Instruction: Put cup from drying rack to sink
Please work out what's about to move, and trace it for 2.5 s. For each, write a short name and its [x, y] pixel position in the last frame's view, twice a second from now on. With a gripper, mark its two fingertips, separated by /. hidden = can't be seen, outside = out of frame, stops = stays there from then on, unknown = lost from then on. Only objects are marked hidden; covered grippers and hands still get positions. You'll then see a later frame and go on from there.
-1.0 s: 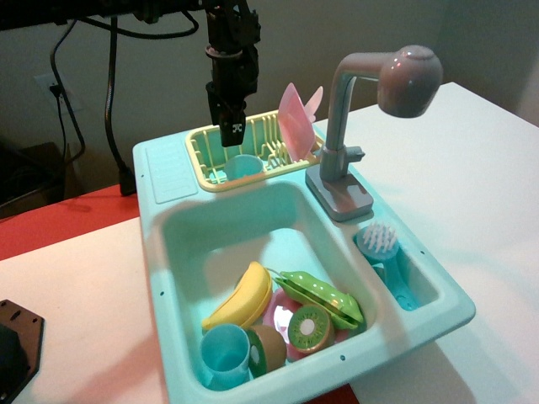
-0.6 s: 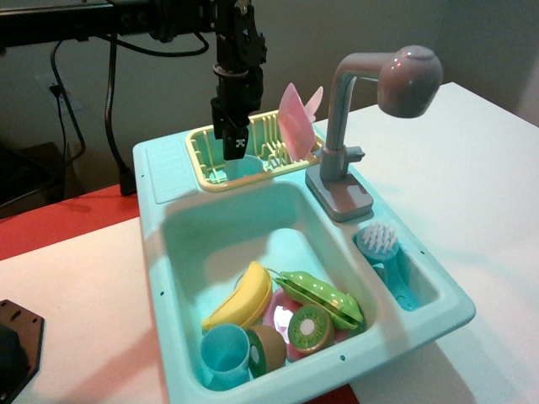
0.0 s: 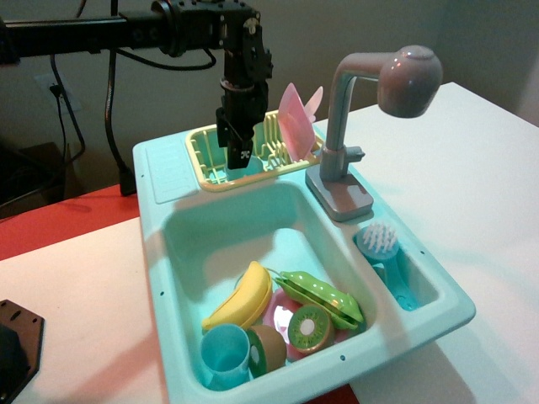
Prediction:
translucent blue cup: [244, 176] [241, 176] [236, 177] [237, 163] [257, 167] [274, 170]
black robot gripper: [237, 168]/[224, 146] [234, 177]/[225, 163] [232, 177]/[227, 172] [233, 162]/[229, 158] [255, 164]/[251, 160] [273, 166]/[268, 162]

